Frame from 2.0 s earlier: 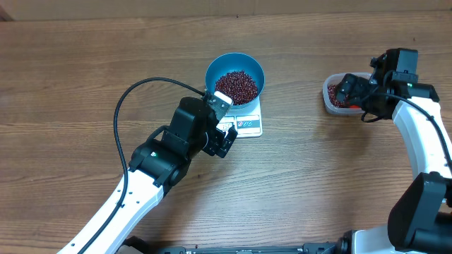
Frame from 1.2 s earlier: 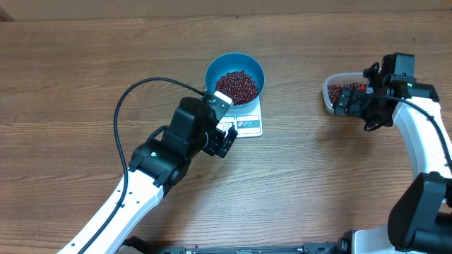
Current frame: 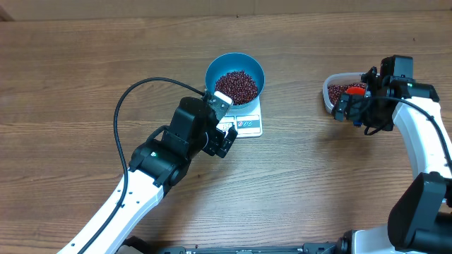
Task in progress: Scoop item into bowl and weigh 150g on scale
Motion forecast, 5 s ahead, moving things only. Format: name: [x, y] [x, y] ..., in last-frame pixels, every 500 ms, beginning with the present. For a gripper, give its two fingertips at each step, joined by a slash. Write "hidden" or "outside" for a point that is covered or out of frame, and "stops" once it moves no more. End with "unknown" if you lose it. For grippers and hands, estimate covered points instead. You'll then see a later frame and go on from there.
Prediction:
robot's left gripper: [200, 108]/[232, 128] [200, 108]/[232, 128] [200, 108]/[232, 128] [200, 108]/[232, 128] [200, 108]/[232, 128] [200, 108]/[232, 128] [200, 108]/[232, 128] [200, 108]/[232, 128] [200, 108]/[232, 128] [199, 111]/[231, 131] [198, 119]/[232, 132]

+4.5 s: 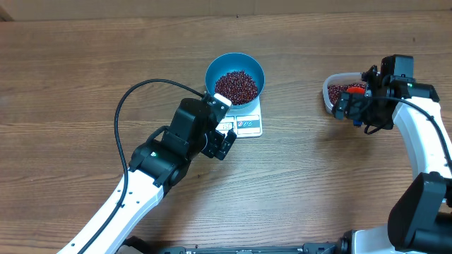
robot's left gripper: [199, 111]/[231, 131] [198, 119]/[232, 132] [196, 136]/[230, 138] [199, 136]/[232, 136] [202, 134]/[235, 135] [203, 133]/[236, 134] [203, 133]/[236, 134] [203, 133]/[236, 134] [203, 131]/[236, 133] [201, 116]/[236, 121] [175, 101]/[215, 107]

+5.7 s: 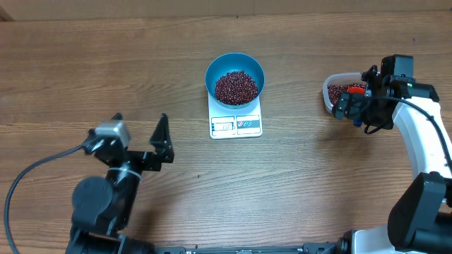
robot's left gripper: [121, 115]/[163, 115] [113, 130]/[155, 131] [111, 136]/[153, 141] [115, 137]/[155, 141] [115, 151]/[152, 147] [113, 151]/[150, 147] [113, 151]/[150, 147] [119, 150]/[155, 147] stops

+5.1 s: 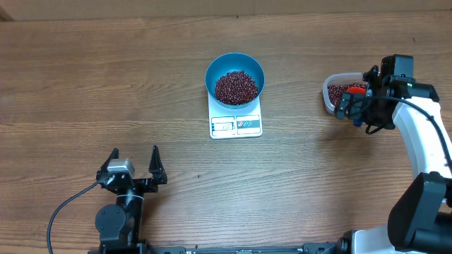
robot's right gripper: [337, 110]/[371, 118] [338, 110]/[372, 118] [338, 112]/[372, 120] [348, 96]/[384, 104] [359, 86]/[400, 93] [358, 88]/[399, 95] [362, 84]/[405, 90] [356, 108]/[399, 111] [344, 129]/[382, 129] [339, 133]/[375, 133] [335, 140]/[371, 140]

